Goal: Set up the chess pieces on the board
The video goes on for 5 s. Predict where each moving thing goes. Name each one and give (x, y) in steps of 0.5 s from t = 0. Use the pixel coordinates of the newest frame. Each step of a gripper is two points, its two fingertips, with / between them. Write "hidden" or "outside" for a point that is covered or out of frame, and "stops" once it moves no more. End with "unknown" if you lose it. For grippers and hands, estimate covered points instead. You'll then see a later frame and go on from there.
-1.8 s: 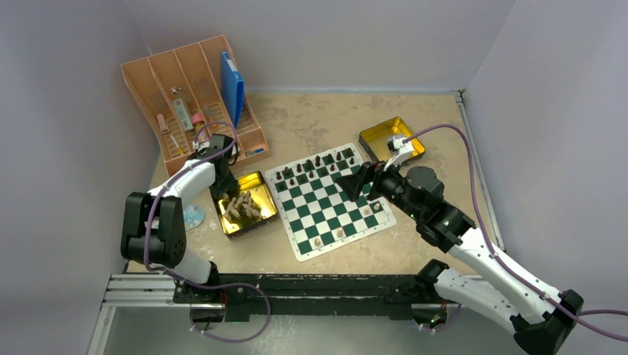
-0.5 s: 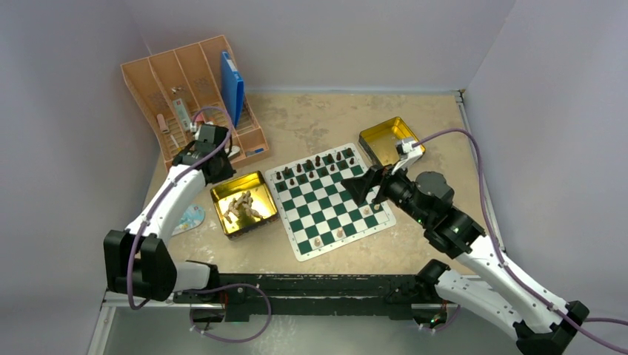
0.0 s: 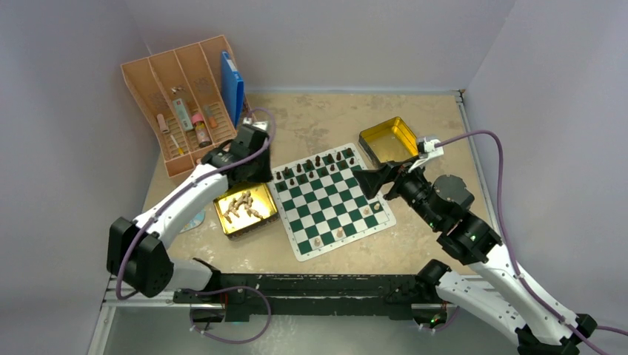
robot's left gripper: (268, 177)/(271, 177) (318, 184)/(320, 185) (348, 201)/(351, 203) (355, 211)/(357, 212) (355, 210)/(358, 212) (354, 212)/(357, 214) (352, 211)/(358, 216) (349, 206)/(360, 214) (328, 184)/(341, 187) (271, 180)/(284, 179) (231, 199)/(247, 189)
robot's right gripper: (355, 170)/(380, 163) (372, 166)/(398, 160) (389, 162)/(415, 159) (396, 163)/(422, 161) (400, 163)/(426, 161) (400, 163)/(427, 161) (400, 163)/(427, 161) (400, 163)/(426, 161) (397, 166)/(422, 163) (383, 172)/(407, 167) (378, 172)/(401, 167)

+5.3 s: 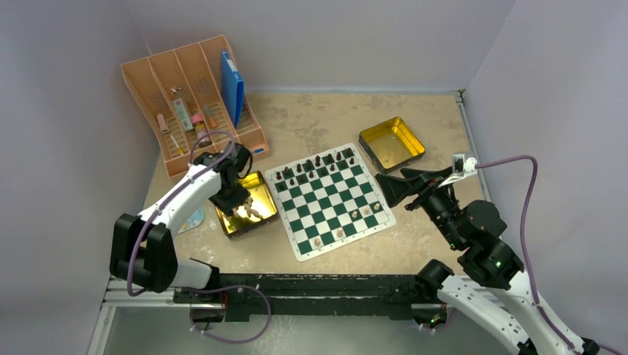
robot's left gripper: (230, 213)/(239, 205) (222, 213)/(229, 204) (221, 219)/(227, 211) (224, 216)/(229, 210) (224, 216)/(228, 211) (225, 216)/(227, 214) (225, 205)/(228, 203) (244, 193)/(247, 192) (282, 209)/(286, 209) (297, 241)/(301, 242) (302, 243)/(306, 243)

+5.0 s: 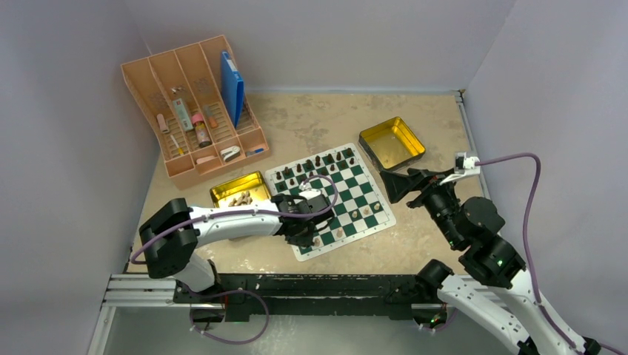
light wooden chess piece: hidden hidden hidden hidden hidden (247, 209) (247, 209) (247, 209) (247, 209) (248, 206) (266, 198)
robot's left gripper: (302, 243)/(305, 244) (303, 243)/(307, 243) (303, 244)/(306, 245) (300, 244)/(307, 245) (300, 229)/(314, 231) (260, 194)/(272, 192) (240, 193)/(249, 191) (243, 207)/(250, 206) (246, 209)/(249, 208) (245, 202)/(248, 202) (266, 193)/(268, 193)

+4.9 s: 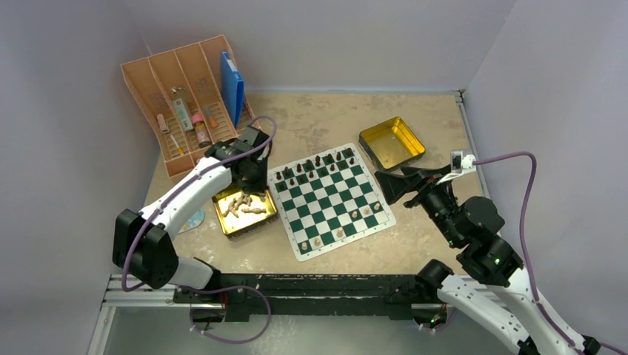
light wooden chess piece: (261, 197) (300, 205) (334, 210) (341, 214) stops
robot's left gripper: (261, 194)/(264, 194) (299, 200)/(302, 201) (333, 206)/(335, 207) (340, 210)/(342, 211) (344, 212)/(346, 213) (346, 213)/(348, 214) (344, 212)/(350, 215) (338, 203)/(352, 209) (306, 178)/(323, 182) (253, 183)/(264, 182) (244, 196)/(252, 195)
robot's right gripper: (376, 170)/(401, 165) (381, 171)/(406, 167) (392, 167)/(417, 164) (397, 170)/(422, 167) (398, 169)/(423, 166) (399, 169)/(424, 166) (399, 169)/(424, 166) (400, 168)/(425, 166) (396, 167)/(421, 165) (391, 168)/(416, 165) (385, 167)/(410, 163)

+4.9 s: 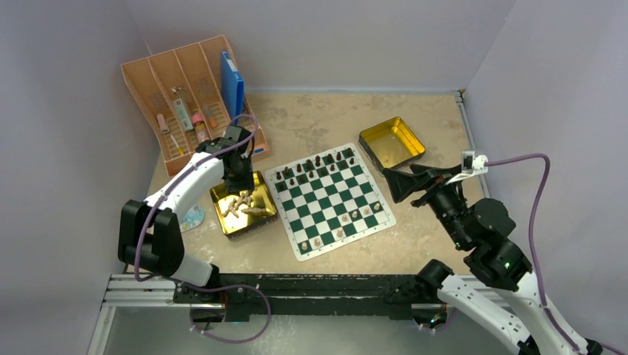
light wooden pawn: (248, 200) hidden hidden (251, 201) (251, 201) (251, 201) hidden hidden hidden (254, 193) (278, 188)
robot's left gripper: (241, 194)/(251, 193) (246, 205)/(252, 204) (249, 205)/(252, 205) (251, 188)/(253, 188) (244, 195)/(254, 191) (240, 191)/(247, 189) (244, 200)/(249, 199) (244, 200)/(249, 200) (245, 199)/(249, 199) (250, 193)/(254, 193) (276, 188)/(279, 189)
robot's right gripper: (385, 167)/(410, 163) (387, 167)/(412, 163) (387, 167)/(412, 163) (377, 170)/(401, 165) (370, 171)/(392, 166) (371, 171)/(393, 166) (375, 172)/(397, 166) (375, 172)/(398, 166) (374, 172)/(397, 166) (353, 178)/(375, 172) (319, 180)/(328, 177)

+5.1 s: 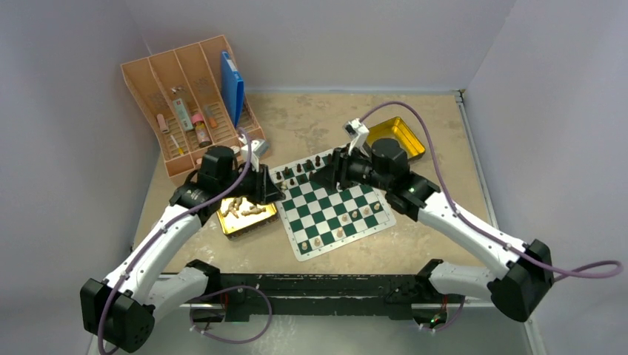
light wooden pawn: (283, 187) (292, 195) (293, 199) (293, 199) (304, 189) (327, 196) (342, 204) hidden hidden hidden hidden
robot's left gripper: (282, 194)/(285, 195) (291, 203)/(293, 205) (293, 204)/(295, 207) (293, 204)/(295, 206) (288, 201)/(297, 210) (278, 197)/(293, 206) (274, 195)/(291, 205) (266, 189)/(285, 199) stops
robot's right gripper: (310, 177)/(318, 173) (294, 187)/(302, 183) (294, 192)/(298, 189) (295, 194)/(297, 193) (304, 187)/(306, 186) (339, 173)/(341, 173) (355, 205)/(357, 205) (362, 218)/(365, 219) stops

